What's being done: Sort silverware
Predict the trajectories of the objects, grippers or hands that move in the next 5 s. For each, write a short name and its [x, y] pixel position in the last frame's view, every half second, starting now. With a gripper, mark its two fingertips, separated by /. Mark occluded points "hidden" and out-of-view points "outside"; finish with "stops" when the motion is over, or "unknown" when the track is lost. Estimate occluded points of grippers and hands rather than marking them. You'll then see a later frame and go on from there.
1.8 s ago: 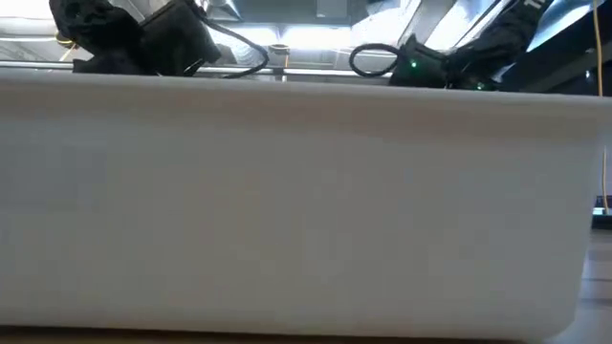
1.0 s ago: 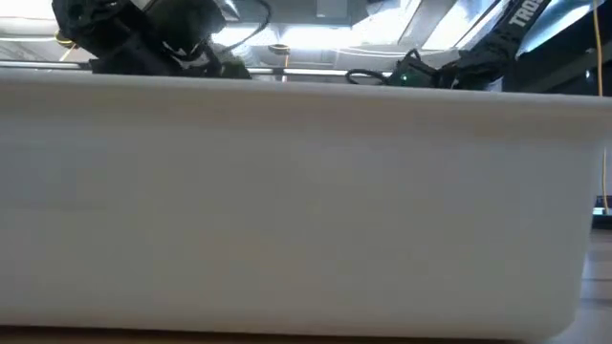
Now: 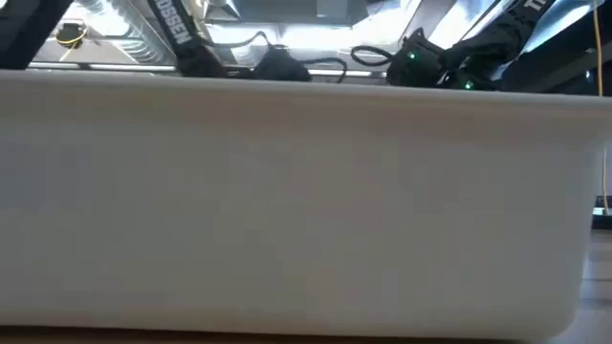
left gripper: [292, 162]/[268, 167] [288, 173]/[268, 176] [284, 185]/[268, 186] [284, 183]/[269, 183] [284, 173]/[270, 173] [272, 196]/[258, 196] [268, 196]/[254, 196] [249, 188]/[234, 188] [240, 186]/[226, 186] [222, 189]/[208, 189] [206, 191]/[191, 191]
right gripper: [392, 167]/[406, 167] [392, 168]/[406, 168] [392, 169]/[406, 169] [392, 160]/[406, 161] [392, 137]/[406, 141] [394, 130]/[408, 134] [404, 133]/[419, 138] [452, 153]/[467, 158] [468, 177]/[482, 182] [478, 184]/[492, 189] [487, 187]/[502, 192]

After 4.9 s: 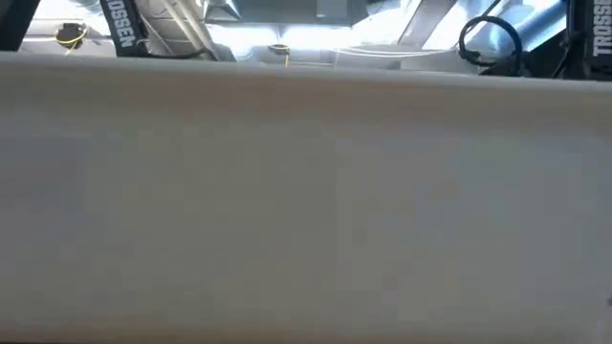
left gripper: [206, 191]/[191, 191] [206, 191]/[191, 191] [206, 191]/[191, 191] [206, 192]/[191, 192] [206, 194]/[189, 194] [206, 196]/[186, 196] [237, 162]/[213, 165] [268, 129]/[239, 134] outside outside outside
right gripper: [488, 186]/[502, 191] [486, 191]/[502, 196] [484, 197]/[502, 201] [483, 200]/[503, 205] [486, 198]/[507, 203] [488, 196]/[512, 201] [488, 186]/[512, 191] [488, 177]/[512, 182] [381, 140]/[405, 147] [295, 116]/[320, 124] [305, 131]/[333, 133]

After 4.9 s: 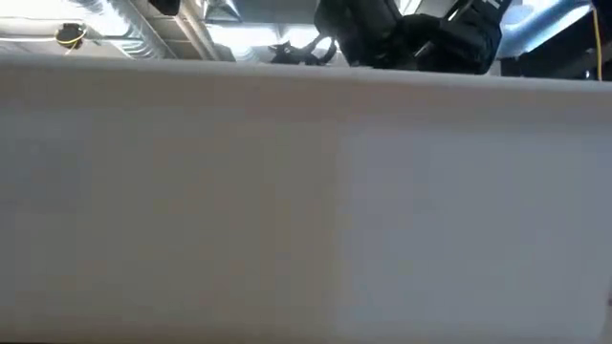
left gripper: outside outside [137, 55]/[122, 29] [140, 56]/[125, 36] [145, 57]/[129, 48] [151, 58]/[133, 60] [121, 93]/[102, 97] [110, 110]/[91, 115] stops
right gripper: [292, 139]/[320, 143] [360, 98]/[382, 93] [429, 58]/[444, 43] [464, 55]/[477, 39] [477, 75]/[490, 64] [490, 96]/[504, 90] [499, 111]/[514, 108] [502, 119]/[516, 119] stops

